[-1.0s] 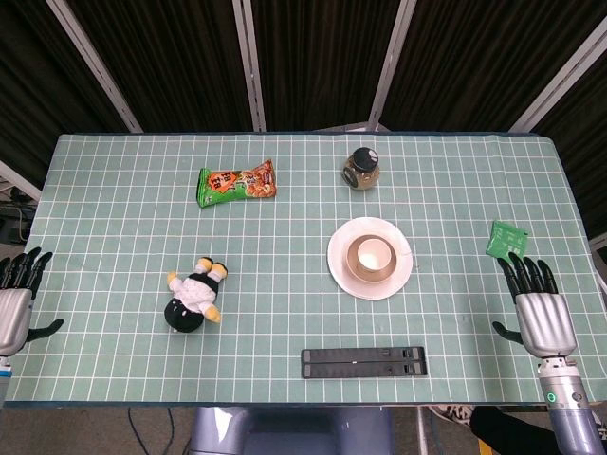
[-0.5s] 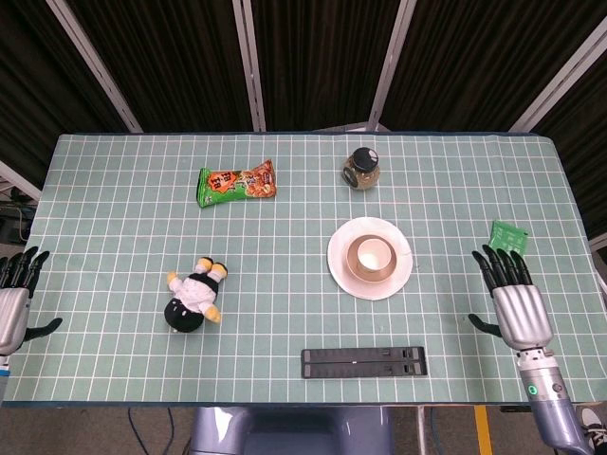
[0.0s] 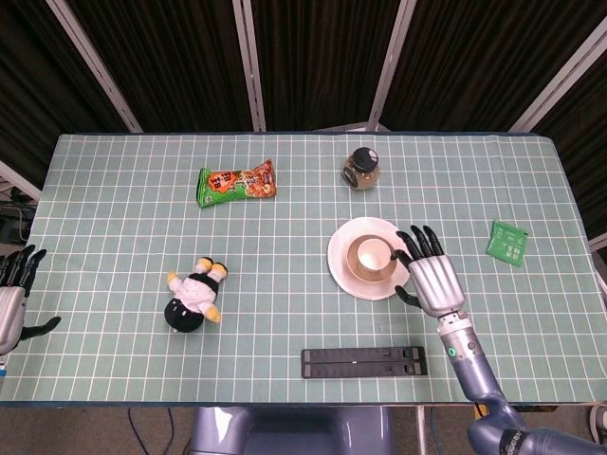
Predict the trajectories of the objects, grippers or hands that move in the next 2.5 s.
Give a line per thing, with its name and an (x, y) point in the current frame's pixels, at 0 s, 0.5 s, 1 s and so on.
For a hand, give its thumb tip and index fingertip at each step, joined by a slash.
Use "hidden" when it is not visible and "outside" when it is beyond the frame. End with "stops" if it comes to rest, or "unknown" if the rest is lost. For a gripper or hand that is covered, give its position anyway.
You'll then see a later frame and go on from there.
small white cup: (374, 254) (374, 254) (380, 251) (397, 242) (456, 261) (476, 275)
right robot hand: (396, 287)/(392, 257) (386, 282)/(384, 259) (389, 274)/(388, 260) (405, 262)/(405, 255) (463, 279)/(465, 274) (475, 293)/(474, 277)

